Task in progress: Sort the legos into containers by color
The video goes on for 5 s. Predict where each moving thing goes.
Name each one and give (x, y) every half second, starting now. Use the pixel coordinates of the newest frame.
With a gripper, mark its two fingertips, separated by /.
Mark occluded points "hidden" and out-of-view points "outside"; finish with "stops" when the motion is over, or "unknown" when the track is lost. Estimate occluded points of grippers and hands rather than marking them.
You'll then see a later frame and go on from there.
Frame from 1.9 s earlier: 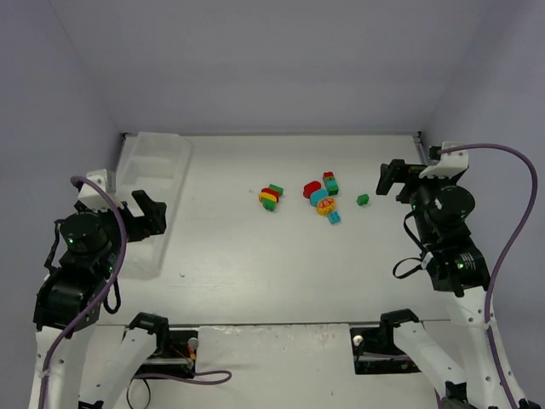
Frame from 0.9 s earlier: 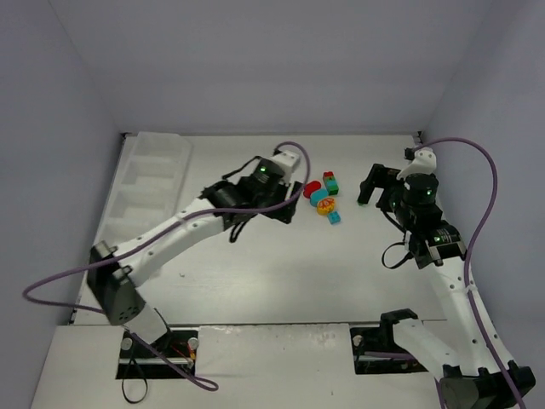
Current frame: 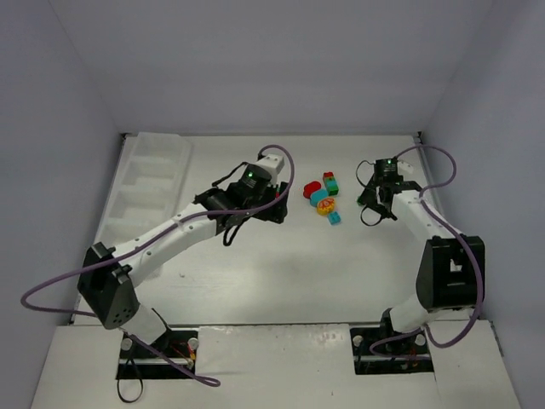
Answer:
small green brick: (363, 199) (363, 199) (363, 199) (361, 200) (345, 170) (318, 175) (309, 180) (305, 181) (295, 178) hidden hidden
robot's left gripper: (269, 207)/(287, 212) (242, 218)/(260, 221) (234, 222)/(252, 224) (234, 222)/(253, 225) (244, 208)/(261, 211) (281, 176)/(292, 181) (301, 184)/(308, 190) (308, 187)/(311, 190) (306, 188)/(308, 189) (222, 156)/(225, 156) (166, 147)/(169, 146)
robot's right gripper: (365, 204)/(376, 210) (362, 195)/(374, 203) (362, 194)/(369, 199) (364, 194)/(367, 196) (347, 165)/(351, 167) (319, 173)/(321, 172) (312, 179)/(312, 177) (308, 180)/(309, 178) (307, 184)/(309, 178) (323, 168)/(336, 165) (323, 178)/(336, 177)

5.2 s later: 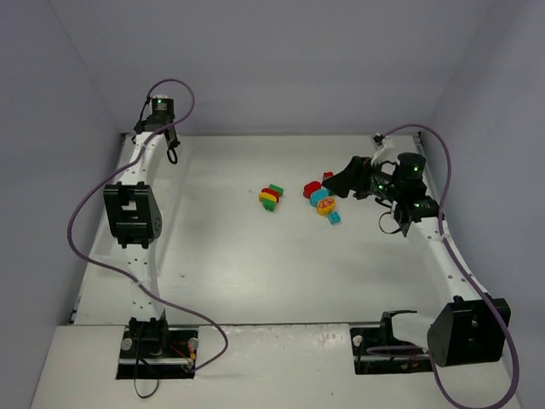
small blue square brick: (334, 217) (334, 217) (334, 217) (334, 217) hidden hidden hidden hidden (156, 175) (154, 177) hidden
robot's left gripper: (163, 146)/(167, 145) (146, 144)/(160, 141) (207, 145)/(224, 147) (313, 211)/(328, 221) (332, 220)/(346, 230) (327, 211)/(341, 220) (327, 219)/(331, 222) (241, 167)/(247, 168) (159, 167)/(165, 166) (148, 175)/(162, 172) (151, 158)/(171, 152)
robot's right gripper: (323, 183)/(336, 181) (324, 189)/(337, 188) (343, 185)/(359, 189) (365, 193)/(382, 202) (378, 199)/(394, 212) (377, 205)/(393, 218) (377, 205)/(393, 218) (377, 206)/(393, 218) (374, 206)/(390, 216) (370, 206)/(387, 216) (343, 201)/(361, 208)

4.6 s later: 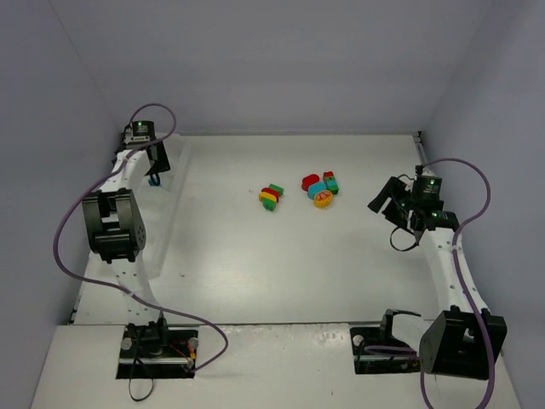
yellow patterned oval brick: (323, 199) (323, 199) (323, 199) (323, 199) (322, 199) (316, 199) (307, 200) (310, 195) (310, 195) (302, 204) (248, 222)
red oval brick: (310, 182) (310, 182) (310, 182) (310, 182) (309, 182) (307, 180) (310, 174) (317, 167) (317, 167) (321, 166) (333, 162)
blue oval brick: (317, 190) (317, 190) (317, 190) (317, 190) (316, 190) (311, 189) (309, 187) (317, 182) (317, 182) (320, 181) (329, 176)
robot's left gripper: (147, 175)/(163, 171) (165, 157)/(186, 152) (184, 205)/(210, 201) (182, 224)/(208, 219) (185, 226)/(209, 221) (211, 224)/(235, 222) (268, 203)/(293, 207) (292, 199)/(317, 204) (301, 191)/(319, 194) (307, 199)/(313, 199) (261, 218)/(267, 218)
robot's right gripper: (369, 206)/(385, 216) (339, 200)/(357, 206) (320, 191)/(341, 191) (305, 193)/(324, 186) (307, 193)/(322, 187) (304, 184)/(319, 184) (304, 177)/(315, 188) (309, 174)/(317, 186) (308, 173)/(317, 186) (307, 177)/(316, 190) (326, 167)/(335, 179)

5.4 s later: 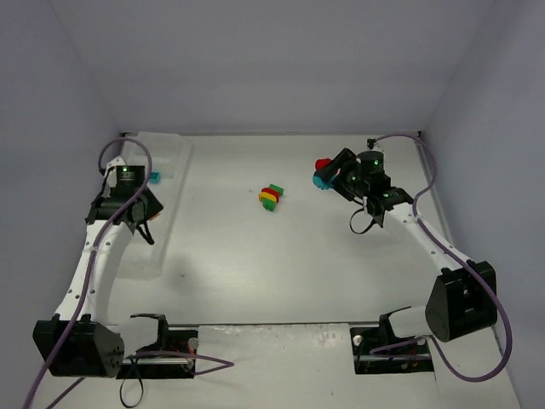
yellow patterned oval brick: (151, 212) (128, 229) (138, 253) stops
red oval brick: (324, 165) (315, 173) (308, 177) (294, 187) (279, 197) (269, 202) (265, 200) (233, 187) (203, 179) (181, 178) (151, 188)
blue oval brick: (323, 179) (316, 186) (311, 191) (299, 200) (287, 209) (279, 215) (280, 218) (287, 226) (288, 216) (298, 206) (297, 207)
robot's left gripper: (150, 213)/(156, 209) (123, 234)/(131, 228) (123, 233)/(142, 217) (214, 205)/(236, 197) (260, 203)/(281, 198) (270, 206)/(274, 204) (262, 204)/(267, 202) (228, 190)/(232, 187) (197, 182)/(202, 180) (184, 177)/(189, 175) (148, 196)/(153, 193)
robot's right gripper: (317, 174)/(329, 183) (309, 182)/(322, 189) (303, 188)/(316, 192) (281, 206)/(294, 203) (270, 217)/(282, 209) (271, 217)/(283, 209) (272, 222)/(284, 212) (277, 229)/(289, 220) (278, 218)/(290, 208) (289, 206)/(302, 199) (289, 207)/(301, 201)

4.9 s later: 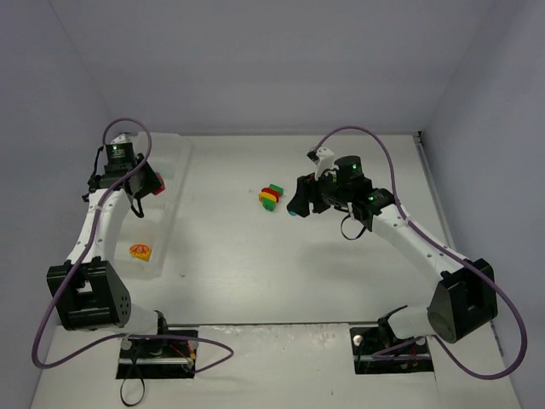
red oval brick: (156, 184) (135, 202) (136, 214) (135, 215) hidden (135, 215) (135, 215) (135, 215) (135, 215) hidden (135, 215)
blue oval brick: (297, 207) (298, 209) (299, 209) (292, 214) (289, 215) (289, 214) (290, 214) (289, 214) (286, 212) (263, 199) (199, 180)
robot's left gripper: (155, 188)/(160, 185) (134, 204)/(139, 200) (126, 202)/(145, 189) (214, 162)/(235, 160) (264, 200)/(280, 199) (278, 205)/(293, 204) (284, 212)/(298, 211) (294, 207)/(297, 206) (292, 206)/(296, 206) (270, 195)/(274, 194) (196, 170)/(202, 168)
robot's right gripper: (289, 207)/(301, 200) (290, 209)/(302, 203) (292, 208)/(305, 202) (281, 217)/(292, 207) (279, 218)/(291, 205) (281, 218)/(293, 205) (282, 219)/(293, 205) (281, 218)/(293, 205) (281, 218)/(294, 205) (282, 217)/(305, 197) (286, 216)/(310, 198)

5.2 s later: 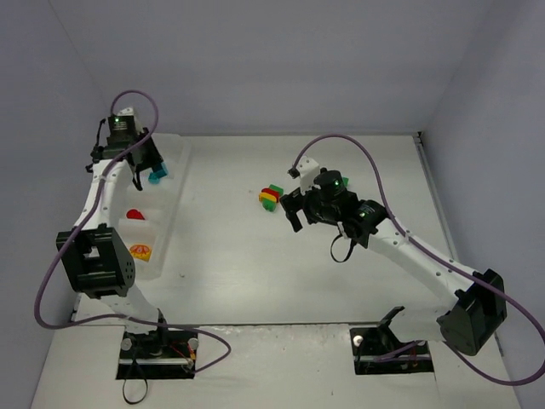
blue oval brick: (159, 170) (149, 175) (146, 182) (146, 182) hidden (146, 182) stops
green, yellow and red brick stack: (271, 198) (271, 198) (271, 198) (271, 198) (271, 198) (271, 198) (271, 198) (281, 206) (288, 214) stops
robot's left gripper: (157, 162)/(163, 160) (145, 164)/(151, 162) (142, 165)/(153, 160) (152, 153)/(172, 146) (189, 189)/(212, 187) (198, 204)/(222, 203) (199, 209)/(222, 209) (200, 212)/(223, 213) (208, 214)/(230, 215) (209, 213)/(231, 214) (205, 208)/(228, 209)
robot's right gripper: (288, 215)/(311, 198) (286, 216)/(308, 200) (292, 211)/(318, 199) (300, 200)/(315, 196) (284, 191)/(304, 187) (266, 191)/(291, 186) (258, 193)/(279, 184) (264, 193)/(275, 187) (279, 204)/(294, 204) (272, 198)/(298, 194) (289, 212)/(307, 191)

